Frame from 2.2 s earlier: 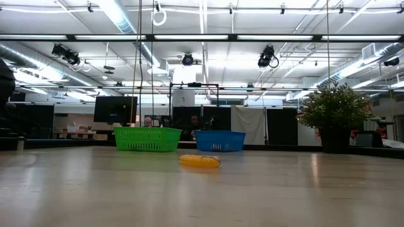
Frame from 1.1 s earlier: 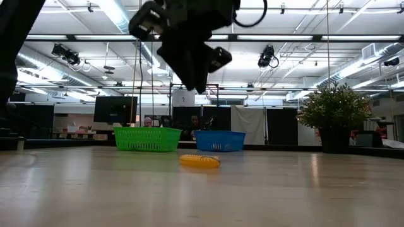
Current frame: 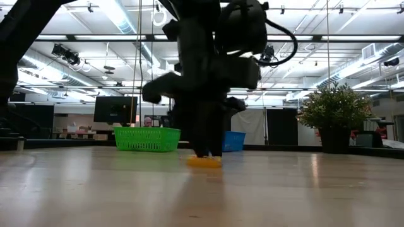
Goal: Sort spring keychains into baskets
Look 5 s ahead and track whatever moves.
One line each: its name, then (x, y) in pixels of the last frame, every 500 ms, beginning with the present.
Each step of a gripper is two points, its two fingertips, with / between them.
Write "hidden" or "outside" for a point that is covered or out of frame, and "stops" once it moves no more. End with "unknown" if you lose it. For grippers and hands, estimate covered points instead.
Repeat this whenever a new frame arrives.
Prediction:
orange spring keychain: (204, 162) (196, 160) (191, 120) hidden hidden hidden hidden hidden hidden hidden hidden
robot's left gripper: (214, 157)/(202, 159) (202, 161)/(200, 161) (190, 127)/(190, 127) (209, 30)/(209, 30) outside outside outside outside outside outside outside

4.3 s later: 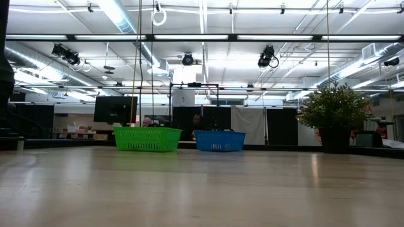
orange spring keychain: hidden hidden hidden hidden (217, 44) (217, 80) (215, 118) (211, 128) (211, 133) (213, 135) hidden
robot's right gripper: outside outside outside outside (220, 29)/(220, 29) (218, 69)/(218, 69) (216, 108)/(216, 108) (212, 122)/(212, 122) (212, 127)/(212, 127) (211, 126)/(216, 130) (213, 112)/(221, 119)

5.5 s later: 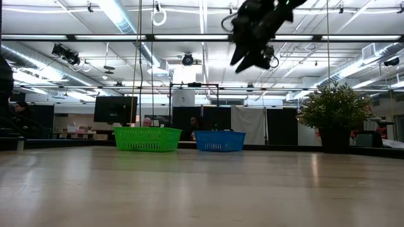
robot's left gripper: outside outside outside outside outside outside (105, 6)/(105, 6) (113, 39)/(113, 39) (102, 54)/(102, 54) (103, 54)/(103, 54) (104, 48)/(103, 48)
robot's right gripper: (229, 70)/(234, 76) outside outside outside outside outside outside outside outside outside outside

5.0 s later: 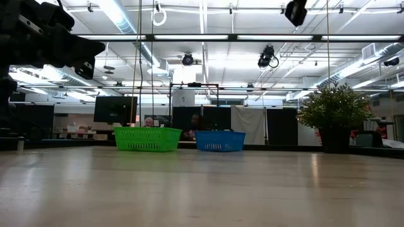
robot's right gripper: outside (296, 4)/(296, 4) outside outside outside (342, 34)/(342, 34) (334, 58)/(334, 58) (333, 63)/(332, 64) stops

